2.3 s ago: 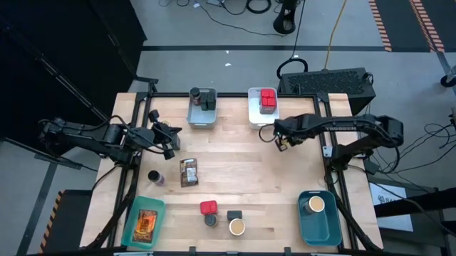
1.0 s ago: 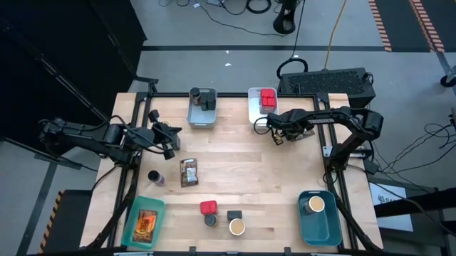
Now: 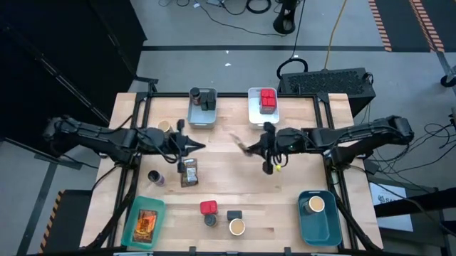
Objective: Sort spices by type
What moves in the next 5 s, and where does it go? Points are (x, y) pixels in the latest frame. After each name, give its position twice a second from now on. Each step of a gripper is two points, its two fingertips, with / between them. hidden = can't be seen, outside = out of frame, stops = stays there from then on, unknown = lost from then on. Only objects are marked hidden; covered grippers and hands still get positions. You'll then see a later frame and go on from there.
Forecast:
brown spice packet: (240, 144) (224, 157) (223, 159) (221, 162) (212, 172) (188, 190) (159, 206) (142, 217) hidden hidden hidden
robot's left gripper: (206, 146)/(206, 146) (211, 137)/(212, 150) (214, 147)/(213, 159) (212, 154)/(212, 154) (203, 166)/(203, 166) (190, 184)/(190, 184) (134, 201)/(134, 202) (136, 201)/(136, 202) (142, 201)/(142, 202) (144, 197)/(143, 202) (149, 192)/(148, 198)
robot's right gripper: (246, 149)/(246, 149) (233, 163)/(233, 163) (232, 163)/(232, 163) (233, 160)/(233, 158) (242, 160)/(241, 155) (244, 162)/(243, 156) (243, 163)/(242, 157) (236, 164)/(236, 159) (238, 169)/(239, 163) stops

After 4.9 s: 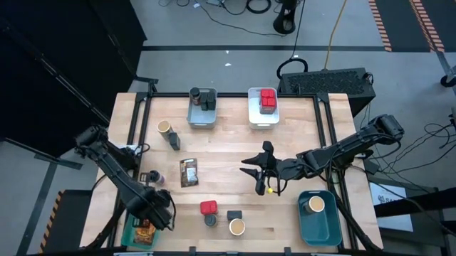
robot's left gripper: (146, 196)/(145, 201) (174, 181)/(173, 187) (187, 184)/(185, 190) (187, 182)/(186, 188) (189, 176)/(189, 182) (189, 177)/(189, 183) (190, 173)/(190, 179) (183, 195)/(182, 200) (172, 205)/(172, 205) (166, 204)/(166, 204) (164, 199)/(164, 199)
robot's right gripper: (240, 168)/(241, 162) (238, 167)/(239, 161) (237, 166)/(238, 160) (238, 184)/(238, 177) (242, 214)/(242, 201) (239, 229)/(238, 210) (234, 225)/(231, 204) (246, 234)/(247, 212) (243, 232)/(246, 211) stops

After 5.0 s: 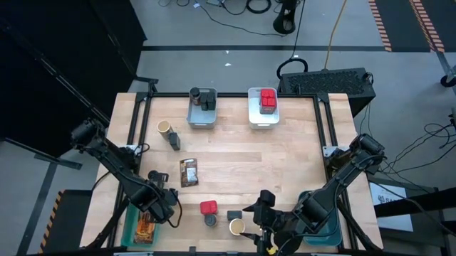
robot's left gripper: (164, 199)/(164, 199) (173, 199)/(173, 199) (179, 187)/(179, 187) stops
robot's right gripper: (240, 232)/(243, 211) (236, 231)/(238, 210) (238, 231)/(240, 209) (238, 238)/(241, 217) (235, 238)/(237, 218) (233, 238)/(236, 218) (234, 238)/(237, 218) (235, 237)/(238, 217) (234, 237)/(236, 218) (235, 235)/(237, 221) (239, 232)/(241, 218)

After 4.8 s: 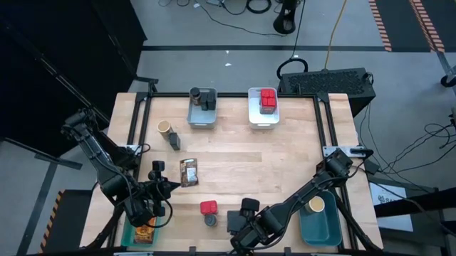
gold-lidded spice jar: hidden hidden hidden (304, 230) (314, 230) (320, 228) (317, 224) (315, 220) stops
robot's left gripper: (181, 184)/(181, 184) (181, 184)/(181, 184) (182, 184)/(182, 184) (193, 181)/(193, 181) (205, 169)/(205, 169) (207, 166)/(207, 166) stops
robot's right gripper: (237, 235)/(238, 221) (245, 230)/(247, 216) (270, 225)/(274, 211) (297, 230)/(300, 214) (313, 238)/(316, 223) (322, 228)/(330, 218) (315, 228)/(323, 219) (313, 222)/(322, 214) (310, 220)/(319, 212) (309, 221)/(319, 212) (312, 224)/(322, 214)

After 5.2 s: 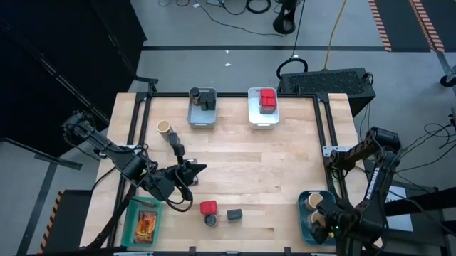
robot's left gripper: (207, 165)/(207, 165) (207, 165)/(207, 165) (207, 165)/(207, 165) (207, 165)/(207, 165) (206, 166)/(206, 166) (195, 172)/(195, 172) (184, 158)/(184, 158) (185, 146)/(185, 146) (175, 137)/(175, 137) (171, 138)/(179, 141) (166, 139)/(176, 141)
robot's right gripper: (313, 224)/(323, 215) (310, 223)/(321, 214) (310, 223)/(320, 214) (315, 221)/(326, 213) (297, 200)/(307, 191) (265, 167)/(274, 154) (262, 146)/(269, 133) (261, 138)/(270, 125) (261, 133)/(270, 121) (262, 132)/(271, 120) (269, 131)/(278, 119)

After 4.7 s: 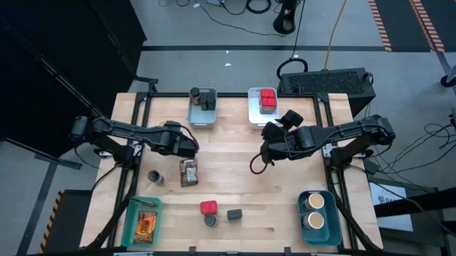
robot's left gripper: (169, 137)/(179, 140) (166, 140)/(176, 142) (167, 139)/(177, 141) (168, 138)/(178, 140) (168, 138)/(177, 140) (169, 141)/(179, 143) (170, 139)/(180, 141) (172, 139)/(178, 141) (175, 144)/(181, 147) (184, 143)/(188, 147) (187, 141)/(189, 147)
robot's right gripper: (266, 132)/(275, 120) (269, 130)/(278, 119) (269, 130)/(278, 119) (269, 130)/(278, 119) (269, 130)/(278, 119) (268, 130)/(277, 119) (267, 131)/(276, 119) (267, 131)/(276, 119) (265, 132)/(274, 120) (245, 138)/(251, 124) (228, 142)/(231, 125)

